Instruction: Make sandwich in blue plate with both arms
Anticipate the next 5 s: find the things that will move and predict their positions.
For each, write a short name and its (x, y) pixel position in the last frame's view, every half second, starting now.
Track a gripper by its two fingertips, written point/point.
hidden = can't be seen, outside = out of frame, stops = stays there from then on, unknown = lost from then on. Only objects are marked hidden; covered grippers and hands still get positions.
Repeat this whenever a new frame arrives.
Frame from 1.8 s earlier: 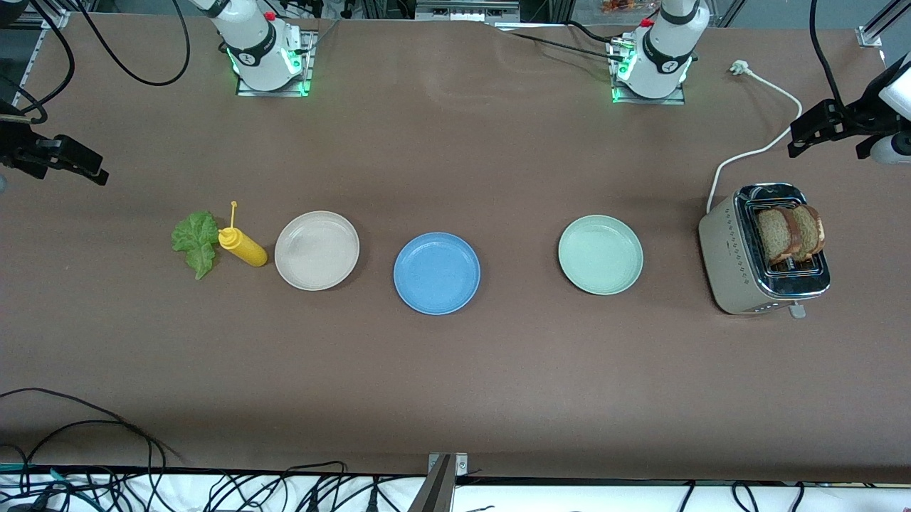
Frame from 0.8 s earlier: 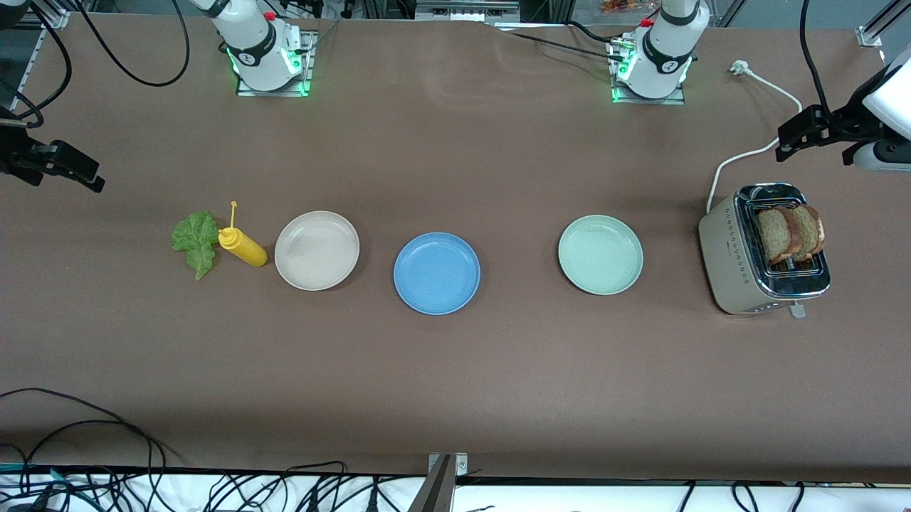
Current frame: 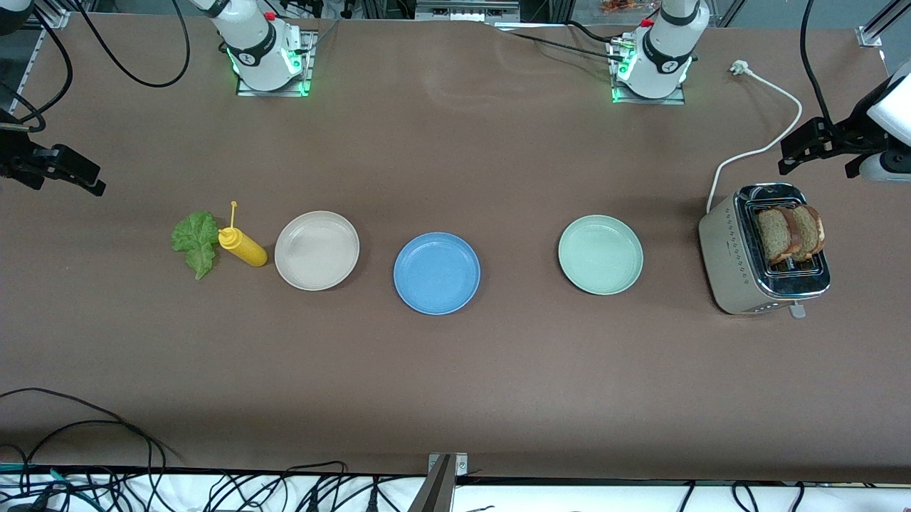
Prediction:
robot's left gripper: (783, 168)/(845, 171) (781, 168)/(843, 171) (778, 169)/(839, 173) (783, 183)/(841, 185) (792, 204)/(846, 205) (780, 219)/(831, 220) (778, 222)/(827, 222) (770, 229)/(816, 228) (768, 238)/(810, 237) (766, 239)/(804, 238) (776, 239)/(787, 239)

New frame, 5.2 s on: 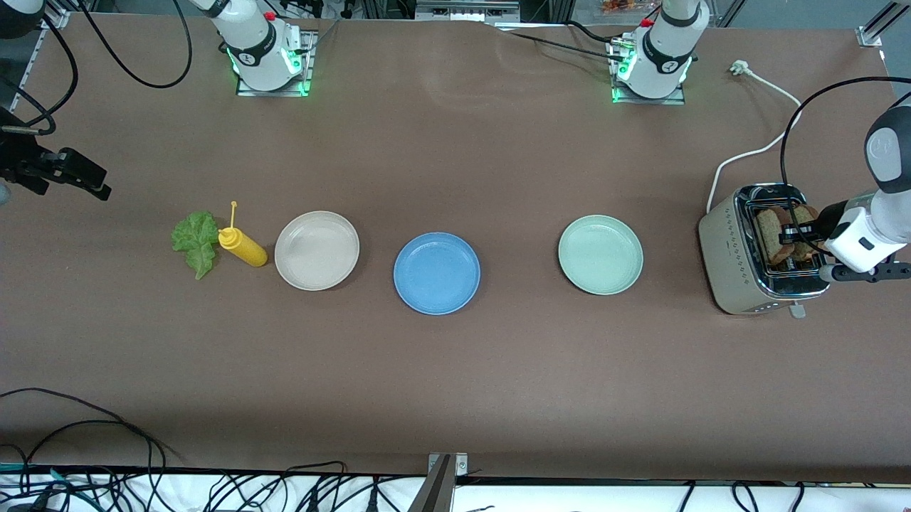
bread slice: (772, 238) (773, 232) (703, 226) (624, 220) (555, 217) (507, 225) (462, 235) (433, 244) (429, 254) (428, 261) (428, 269)
robot's left gripper: (782, 238)/(788, 238) (788, 227)/(793, 227) (742, 206)/(746, 207) (638, 194)/(642, 195) (556, 189)/(560, 190) (507, 201)/(510, 201) (463, 217)/(466, 218) (442, 241)/(445, 242) (439, 245)/(442, 246) (441, 270)/(444, 271) (437, 263)/(439, 264)

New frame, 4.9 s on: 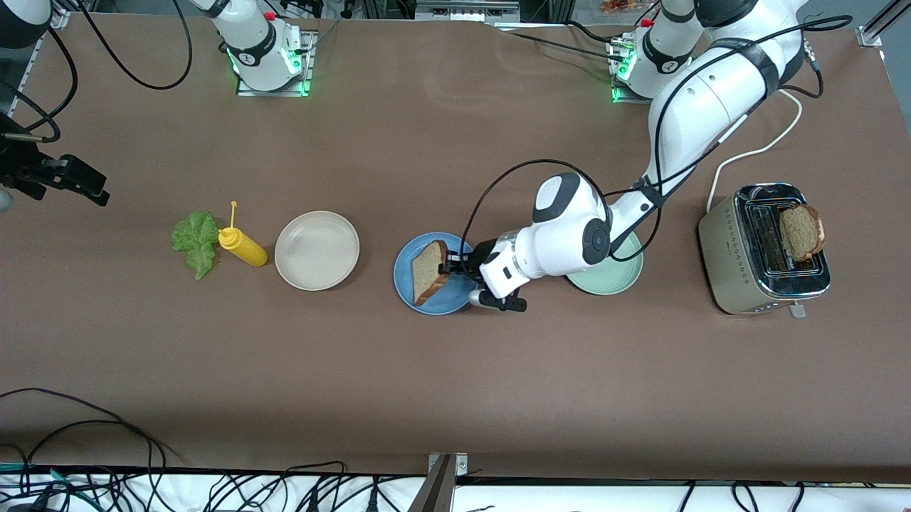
green lettuce leaf: (196, 240) (196, 240) (196, 240) (196, 240) (196, 240) (196, 240) (196, 240) (196, 240) (195, 238) (174, 224) (191, 215)
robot's left gripper: (439, 268)/(442, 269) (431, 259)/(443, 262) (441, 255)/(473, 264) (497, 234)/(536, 245) (578, 213)/(627, 223) (686, 184)/(743, 189) (749, 130)/(812, 135) (757, 123)/(819, 128) (756, 137)/(818, 143) (771, 147)/(833, 151) (768, 149)/(830, 153)
robot's right gripper: (44, 195)/(103, 201) (44, 195)/(103, 201) (44, 195)/(103, 201) (53, 198)/(111, 203) (73, 215)/(131, 214) (93, 239)/(145, 235) (133, 257)/(174, 247) (163, 253)/(193, 245) (187, 248)/(196, 246) (172, 233)/(175, 232) (154, 205)/(157, 205)

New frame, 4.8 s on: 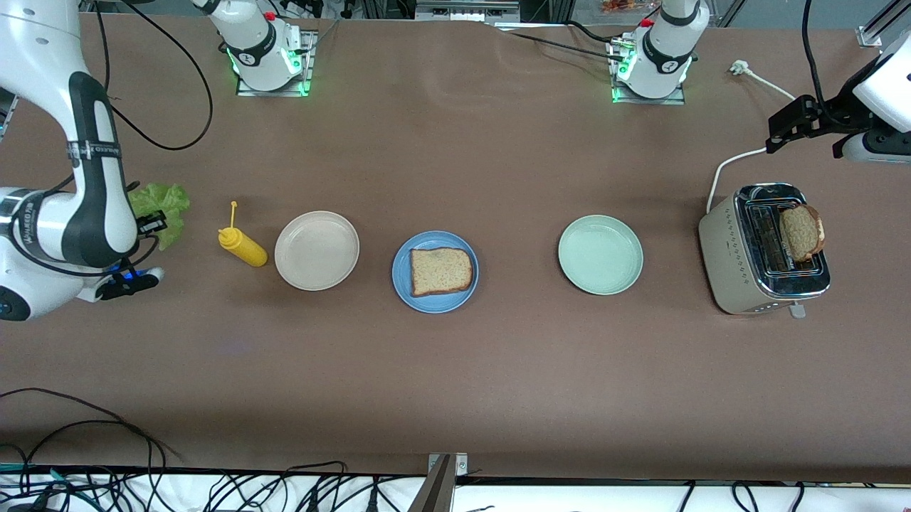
green lettuce leaf: (159, 213) (230, 218) (301, 222) (365, 230) (396, 248) (427, 266) (434, 271) stops
robot's left gripper: (770, 147)/(832, 151) (766, 151)/(827, 155) (765, 151)/(826, 159) (767, 152)/(829, 160) (769, 152)/(830, 160) (769, 152)/(830, 161) (769, 152)/(830, 161) (769, 152)/(831, 161) (776, 148)/(839, 157) (794, 149)/(857, 155) (809, 184)/(866, 187)
robot's right gripper: (158, 216)/(160, 215) (180, 200)/(183, 199) (268, 203)/(270, 203) (372, 231)/(375, 232) (423, 251)/(425, 251) (426, 273)/(436, 277) (396, 285)/(430, 294) (328, 275)/(371, 279) (248, 259)/(297, 254) (187, 245)/(231, 232) (149, 237)/(184, 214)

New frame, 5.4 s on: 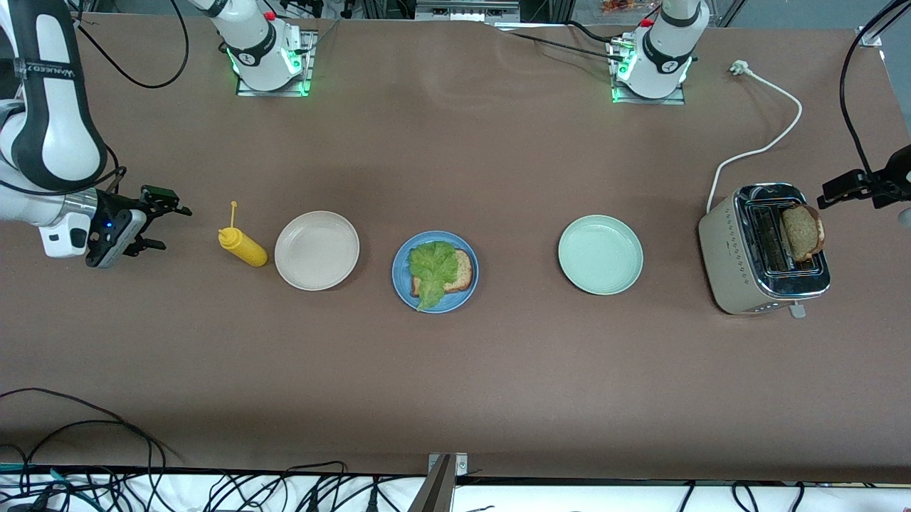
yellow mustard bottle: (242, 246) (242, 246) (242, 246) (243, 246) (247, 243) (245, 245) (233, 248) (239, 246) (316, 233) (329, 243) (347, 239)
robot's left gripper: (822, 203)/(874, 202) (808, 210)/(853, 208) (797, 214)/(839, 213) (797, 216)/(839, 214) (796, 222)/(838, 220) (797, 225)/(837, 224) (799, 233)/(819, 232) (812, 239)/(824, 238) (811, 239)/(824, 238) (811, 238)/(819, 237) (820, 240)/(823, 240)
robot's right gripper: (163, 245)/(187, 214) (188, 260)/(203, 224) (219, 267)/(230, 231) (242, 261)/(250, 225) (253, 253)/(257, 236) (251, 250)/(252, 243) (241, 252)/(243, 247) (216, 242)/(218, 237) (287, 245)/(289, 240) (327, 253)/(328, 247) (365, 247)/(364, 242)

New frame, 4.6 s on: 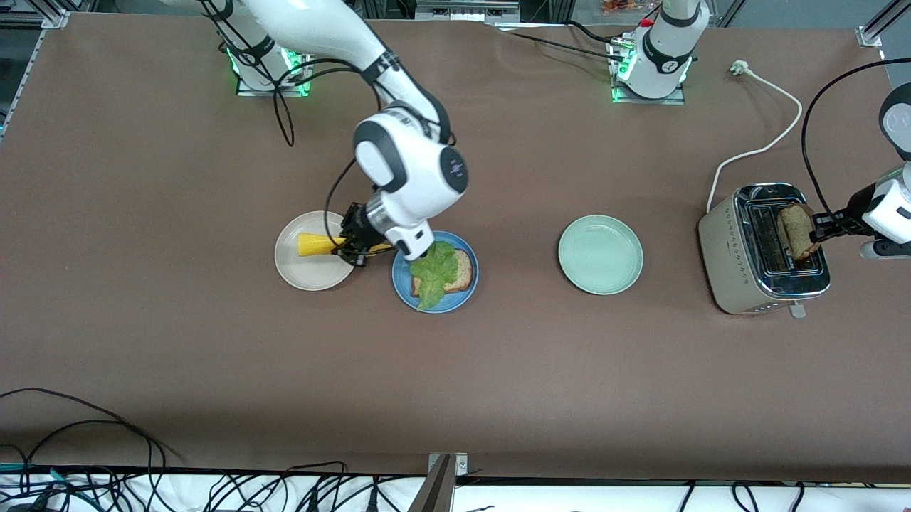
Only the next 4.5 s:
bread slice: (797, 233) (807, 234) (825, 220) (835, 203) (819, 191) (779, 185) (731, 182) (671, 186) (579, 208) (488, 229)
yellow mustard bottle: (330, 245) (351, 238) (356, 233) (350, 229) (321, 234) (293, 247) (269, 261) (249, 269) (237, 260) (224, 251)
robot's left gripper: (813, 238)/(818, 237) (825, 242)/(828, 241) (870, 227)/(874, 227) (875, 199)/(879, 199) (859, 189)/(863, 190) (826, 185)/(830, 185) (787, 183)/(790, 184) (695, 180)/(698, 182) (580, 201)/(583, 203) (498, 231)/(501, 232)
robot's right gripper: (334, 253)/(334, 248) (364, 246)/(363, 241) (355, 240)/(355, 236) (354, 240)/(353, 236) (322, 243)/(323, 239) (294, 256)/(296, 251) (269, 269)/(271, 264) (239, 264)/(240, 259) (214, 251)/(213, 246) (229, 250)/(227, 245)

